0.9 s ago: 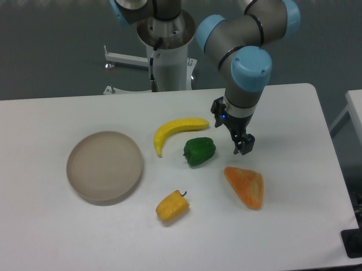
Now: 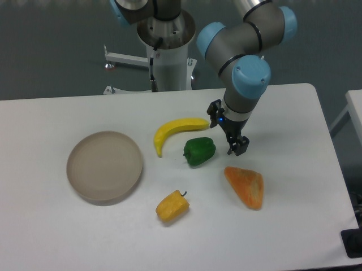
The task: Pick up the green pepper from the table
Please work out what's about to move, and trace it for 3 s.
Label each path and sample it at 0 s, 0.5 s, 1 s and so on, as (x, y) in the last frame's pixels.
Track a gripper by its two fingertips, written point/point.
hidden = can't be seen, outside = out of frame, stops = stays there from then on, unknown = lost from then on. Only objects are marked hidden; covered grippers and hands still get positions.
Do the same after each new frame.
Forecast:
green pepper: (200, 151) (200, 151) (200, 151) (200, 151) (210, 146) (226, 142) (231, 144)
gripper: (231, 151)/(214, 127) (221, 156)/(206, 133) (208, 156)/(195, 133) (204, 160)/(196, 146) (215, 149)/(210, 141) (235, 144)/(228, 136) (239, 148)/(232, 139)

